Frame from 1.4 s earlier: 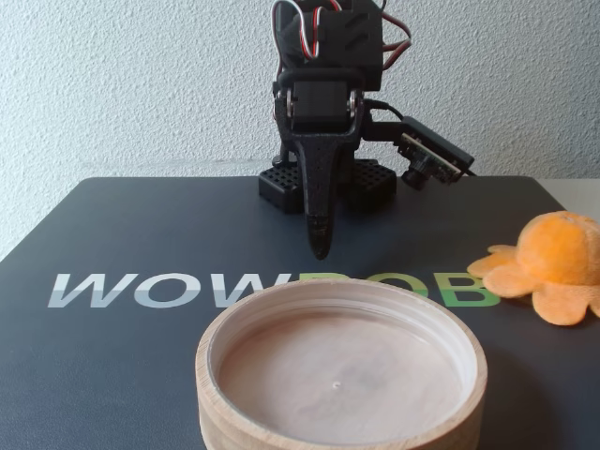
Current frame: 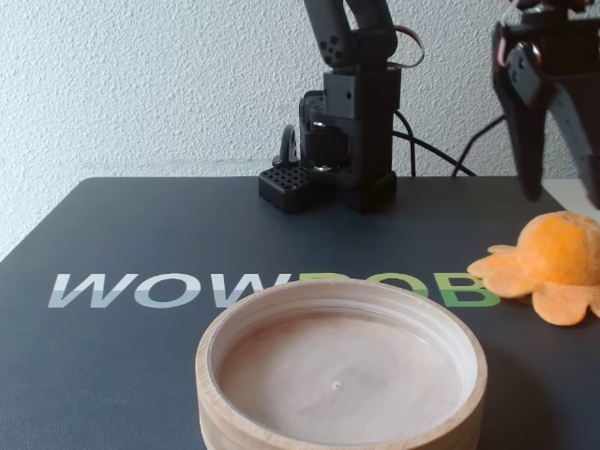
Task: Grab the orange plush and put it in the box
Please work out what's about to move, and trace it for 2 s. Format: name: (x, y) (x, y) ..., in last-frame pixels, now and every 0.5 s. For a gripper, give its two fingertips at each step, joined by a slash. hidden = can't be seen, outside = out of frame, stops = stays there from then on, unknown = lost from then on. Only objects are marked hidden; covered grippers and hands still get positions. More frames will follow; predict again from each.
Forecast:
orange octopus plush: (550, 266) (479, 231) (416, 272) (384, 367) (383, 367)
black robot gripper: (532, 198)/(598, 209) (475, 193)/(516, 206) (409, 202)/(452, 198) (351, 211)/(401, 187) (324, 186)/(324, 183)

